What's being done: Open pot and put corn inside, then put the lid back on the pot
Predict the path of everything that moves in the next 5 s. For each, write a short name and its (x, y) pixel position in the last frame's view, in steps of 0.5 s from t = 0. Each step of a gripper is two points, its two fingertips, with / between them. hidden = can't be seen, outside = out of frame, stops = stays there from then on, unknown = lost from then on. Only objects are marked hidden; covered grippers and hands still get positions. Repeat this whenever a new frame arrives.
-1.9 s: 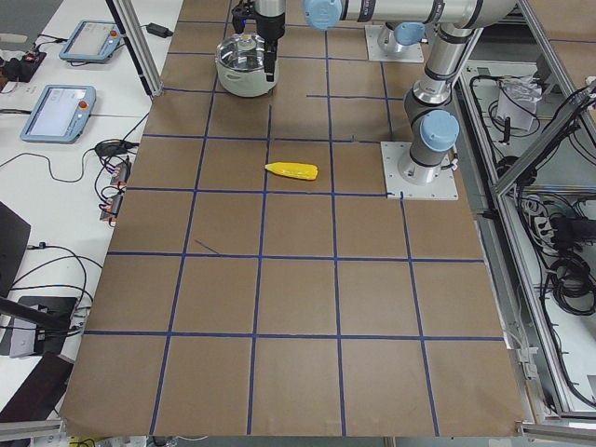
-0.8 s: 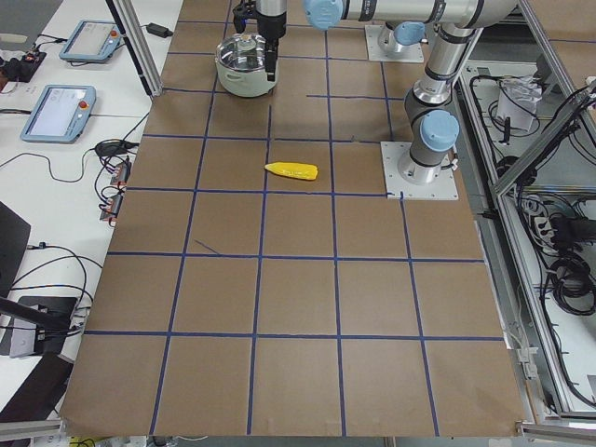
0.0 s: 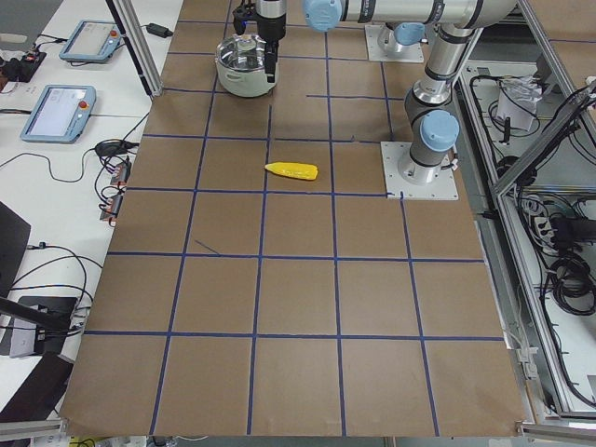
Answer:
glass pot lid: (246, 50) (246, 50) (246, 50) (246, 50) (246, 50) (246, 50) (246, 50) (246, 49) (246, 48) (249, 38) (256, 22)
robot's left gripper: (271, 82)/(273, 64) (271, 83)/(273, 64) (271, 83)/(273, 64) (271, 83)/(273, 64) (271, 83)/(273, 64) (271, 83)/(273, 64) (271, 83)/(273, 64) (271, 83)/(273, 64) (271, 83)/(273, 64) (271, 83)/(273, 64) (279, 97)/(282, 78)
robot's right gripper: outside outside outside (262, 14)/(263, 2) (249, 34)/(250, 21) (244, 48)/(244, 35) (243, 51)/(244, 37) (244, 50)/(244, 40) (246, 44)/(246, 37) (247, 19)/(248, 11) outside

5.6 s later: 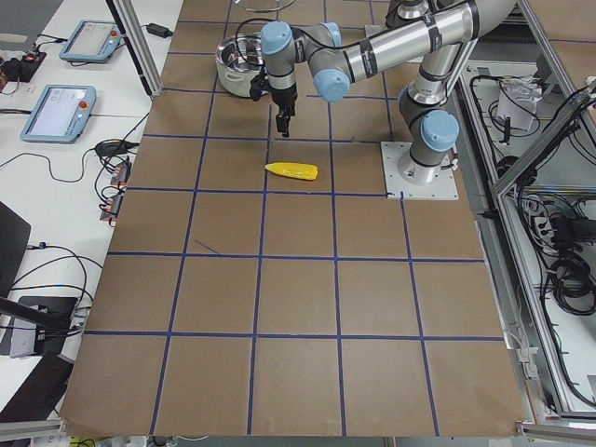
yellow corn cob: (292, 170) (292, 170) (292, 170) (292, 170) (289, 169) (282, 155) (266, 117) (250, 78) (241, 57) (239, 49) (242, 49)
robot's left gripper: (288, 141)/(293, 122) (291, 166)/(297, 147) (289, 179)/(295, 161) (294, 182)/(298, 165) (294, 179)/(297, 170) (286, 169)/(287, 163) (268, 132)/(269, 127) (253, 84)/(253, 79) (242, 56)/(242, 51) (243, 56)/(243, 51) (248, 57)/(249, 52)

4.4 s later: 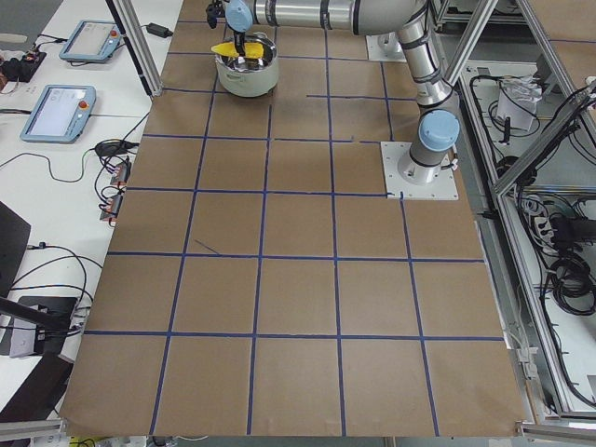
yellow corn cob: (238, 49) (242, 48) (245, 51) (247, 55) (249, 61) stops
robot's left gripper: (242, 57)/(243, 52) (247, 56)/(247, 51) (250, 59)/(250, 55) (250, 63)/(251, 54) (248, 63)/(249, 47) (242, 60)/(242, 43) (239, 68)/(241, 51) (259, 83)/(262, 64) (276, 83)/(279, 64) (273, 76)/(274, 57) (274, 74)/(274, 55)
robot's right gripper: outside outside outside outside outside outside outside (253, 16)/(253, 9) (247, 33)/(246, 26) (244, 41)/(244, 34) (244, 43)/(244, 36)

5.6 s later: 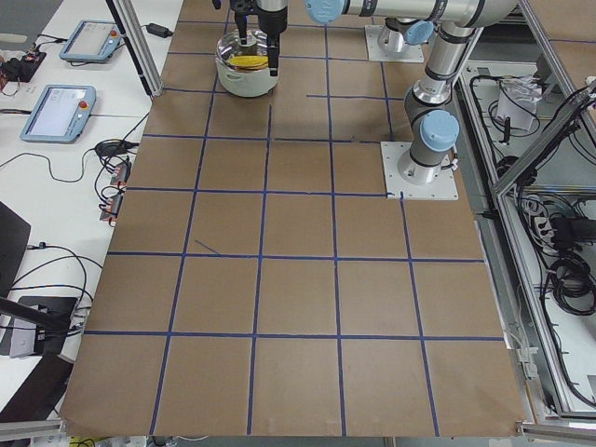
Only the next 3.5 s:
robot's right gripper: (245, 44)/(244, 37) (245, 45)/(244, 38) (243, 44)/(243, 36) (240, 43)/(240, 33) (242, 16)/(242, 3) outside outside outside

